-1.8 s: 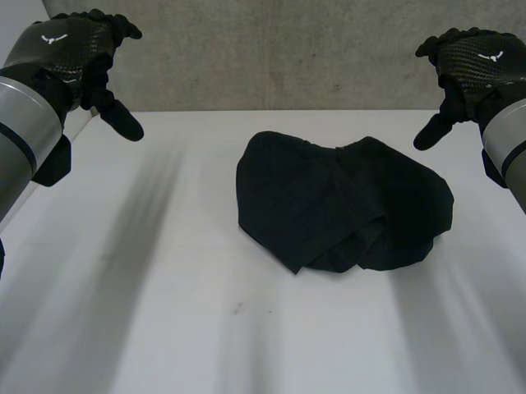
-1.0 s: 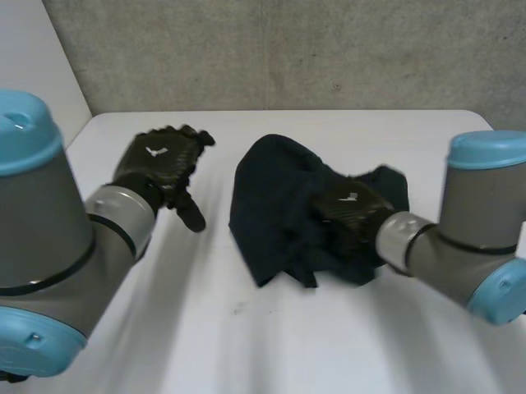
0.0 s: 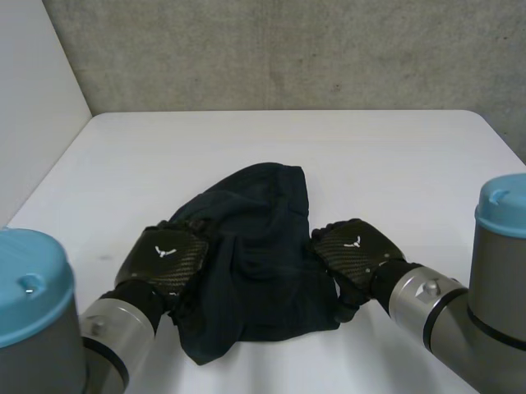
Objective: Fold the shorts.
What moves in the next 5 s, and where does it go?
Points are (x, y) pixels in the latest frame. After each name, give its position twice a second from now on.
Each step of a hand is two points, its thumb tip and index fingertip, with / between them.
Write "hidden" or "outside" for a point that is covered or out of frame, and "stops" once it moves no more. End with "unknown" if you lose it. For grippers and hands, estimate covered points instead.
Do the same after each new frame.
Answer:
black shorts: (250, 264) (250, 259) (310, 251) (314, 268) (316, 277) (296, 259) (265, 236) (265, 236) (272, 224) (278, 212) (280, 210)
left robot hand: (202, 300)/(215, 236) (187, 291)/(190, 239) (166, 210)/(185, 158) (214, 276)/(232, 224) (235, 283)/(246, 233) (219, 209)/(226, 163) (208, 189)/(219, 127) (220, 346)/(215, 271) (212, 278)/(211, 218) (203, 210)/(206, 165) (193, 187)/(197, 148)
right robot hand: (339, 318)/(311, 247) (317, 300)/(303, 263) (397, 143)/(378, 107) (380, 200)/(364, 166) (369, 243)/(355, 210) (354, 252)/(340, 219) (337, 241)/(324, 205) (343, 239)/(333, 204) (341, 218)/(331, 186) (340, 197)/(328, 167) (343, 195)/(329, 160)

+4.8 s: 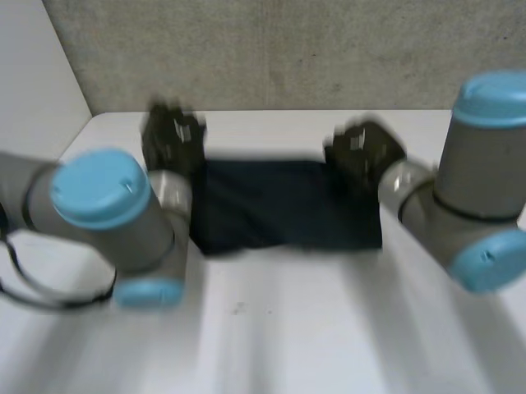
black shorts: (282, 205) (277, 218) (272, 230) (267, 242) (267, 242) (267, 241) (267, 239) (265, 236) (264, 233) (262, 229) (259, 222)
left robot hand: (198, 170)/(203, 134) (184, 212)/(189, 170) (170, 253)/(175, 206) (156, 295)/(160, 242) (152, 289)/(156, 244) (149, 283)/(151, 247) (146, 280)/(149, 248) (147, 279)/(150, 248) (148, 278)/(151, 247) (151, 259)/(155, 228) (158, 213)/(163, 182)
right robot hand: (339, 185)/(327, 156) (350, 211)/(333, 167) (362, 237)/(339, 177) (374, 263)/(344, 188) (364, 279)/(336, 215) (355, 296)/(327, 242) (348, 302)/(321, 257) (345, 294)/(321, 254) (341, 286)/(321, 252) (342, 265)/(324, 235) (347, 224)/(332, 197)

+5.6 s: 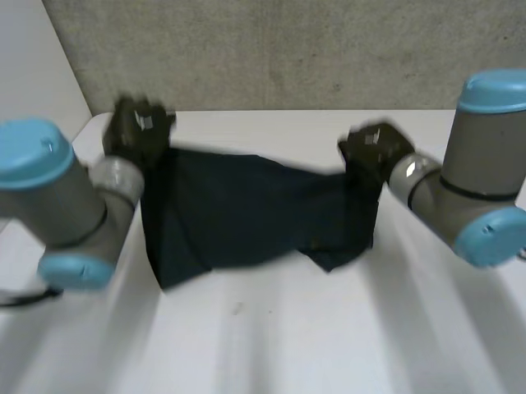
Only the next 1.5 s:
black shorts: (255, 213) (269, 108) (276, 213) (280, 238)
left robot hand: (166, 158)/(173, 126) outside (176, 261)/(182, 227) (172, 292)/(181, 262)
right robot hand: (353, 176)/(341, 151) outside (356, 258)/(340, 230) (364, 312)/(348, 282)

